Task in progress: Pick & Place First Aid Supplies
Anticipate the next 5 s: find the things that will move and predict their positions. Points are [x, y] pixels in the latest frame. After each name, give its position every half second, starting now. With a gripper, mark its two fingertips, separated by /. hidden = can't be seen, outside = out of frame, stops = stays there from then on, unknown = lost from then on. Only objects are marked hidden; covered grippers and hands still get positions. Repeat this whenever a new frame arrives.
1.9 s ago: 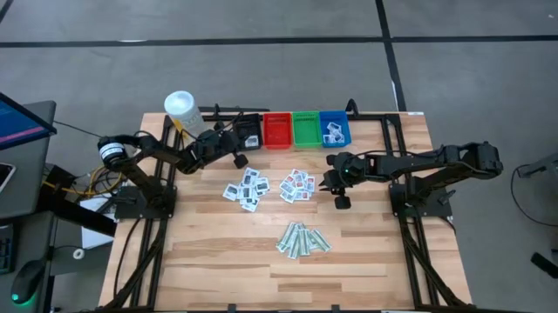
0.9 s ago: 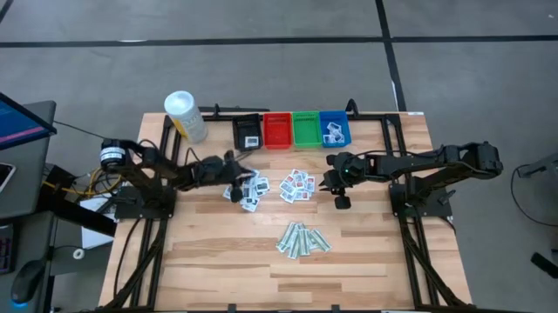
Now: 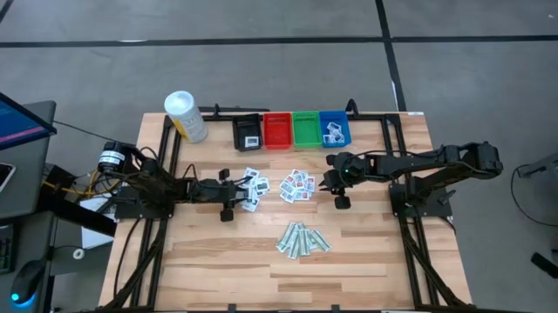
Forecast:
white square packet with dark label: [246, 192] [246, 192] [246, 192] [246, 192] [246, 192] [247, 191] [247, 191] [253, 187] [255, 172] [252, 150] [249, 137]
robot's left gripper: [247, 191]/[247, 198] [246, 191]/[247, 198] [247, 191]/[247, 198] [247, 193]/[247, 201] [246, 194]/[246, 201] [246, 195]/[246, 201] [247, 197]/[247, 198] [256, 196]/[256, 196] [264, 183]/[264, 183] [256, 155]/[256, 155] [254, 141]/[254, 141]

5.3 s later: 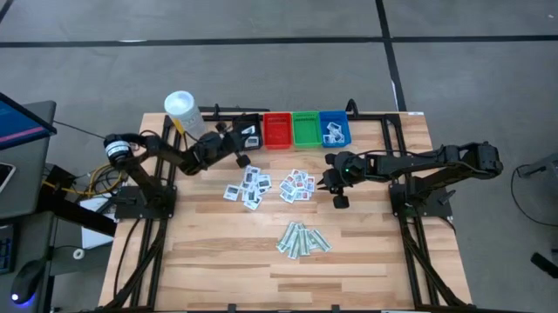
robot's left gripper: [251, 134]/[251, 135] [252, 130]/[252, 130] [252, 130]/[252, 131] [250, 132]/[252, 134] [255, 138]/[258, 143] [269, 171]/[270, 177] [254, 202]/[254, 208] [236, 200]/[236, 206] [235, 196]/[236, 202] [236, 191]/[237, 197] [235, 190]/[236, 196]

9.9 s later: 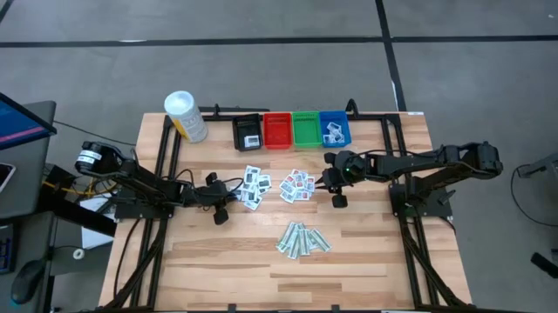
white square packet with dark label: [235, 195] [236, 195] [238, 195] [240, 195] [240, 172] [242, 145] [246, 127] [248, 126] [251, 134] [252, 140] [252, 140]
robot's left gripper: [232, 198]/[233, 200] [234, 199]/[234, 200] [238, 199]/[238, 199] [239, 200]/[239, 200] [243, 188]/[243, 189] [243, 148]/[243, 149] [252, 131]/[253, 132] [250, 131]/[251, 132] [250, 131]/[252, 133] [253, 136]/[256, 140] [265, 170]/[267, 175]

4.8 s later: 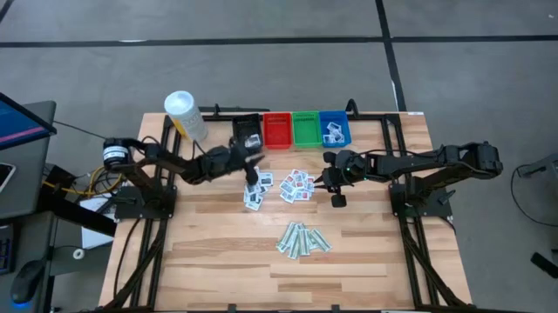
robot's left gripper: [263, 151]/[265, 156] [259, 190]/[259, 195] [257, 193]/[257, 199] [253, 188]/[254, 197] [251, 189]/[252, 198] [249, 192]/[249, 199] [249, 195]/[249, 198] [249, 196]/[249, 196] [252, 199]/[252, 199] [255, 198]/[255, 198] [260, 192]/[260, 193]

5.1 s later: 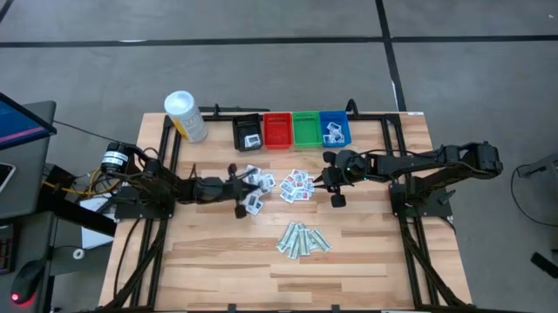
white square packet with dark label: [256, 178] [253, 150] [250, 135] [247, 130] [246, 129] [246, 132] [247, 135] stops
robot's left gripper: [260, 187]/[260, 187] [252, 155]/[252, 155] [246, 132]/[246, 132] [246, 132]/[246, 132] [246, 135]/[246, 135] [245, 129]/[245, 129] [243, 126]/[246, 129] [255, 147]/[258, 151] [257, 179]/[258, 184] [254, 181]/[254, 186] [252, 177]/[254, 185]

